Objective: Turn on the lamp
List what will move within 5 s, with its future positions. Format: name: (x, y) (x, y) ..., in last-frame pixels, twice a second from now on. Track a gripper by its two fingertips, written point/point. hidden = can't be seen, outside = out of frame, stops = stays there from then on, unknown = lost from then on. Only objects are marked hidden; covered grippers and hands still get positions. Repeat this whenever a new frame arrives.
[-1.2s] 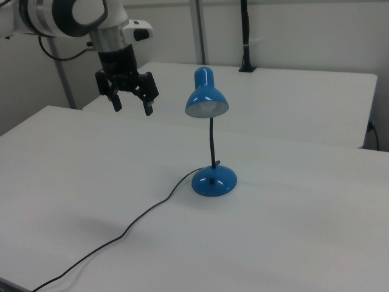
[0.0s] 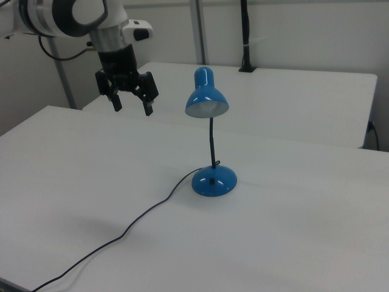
gripper: (150, 114)/(122, 110) (148, 118)/(120, 114) (170, 149)/(138, 147) (183, 178)/(167, 177) (193, 186)/(193, 186) (209, 189)/(209, 189) (212, 187)/(212, 187) (213, 173)/(212, 173) (213, 177)/(213, 177) stops

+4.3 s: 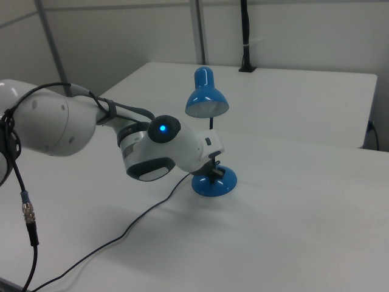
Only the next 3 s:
gripper: (215, 177)/(214, 177) (214, 178)/(214, 178) (215, 178)/(214, 178) (208, 177)/(208, 177) (193, 196)/(193, 196) (161, 137)/(151, 134) (153, 117)/(124, 112)

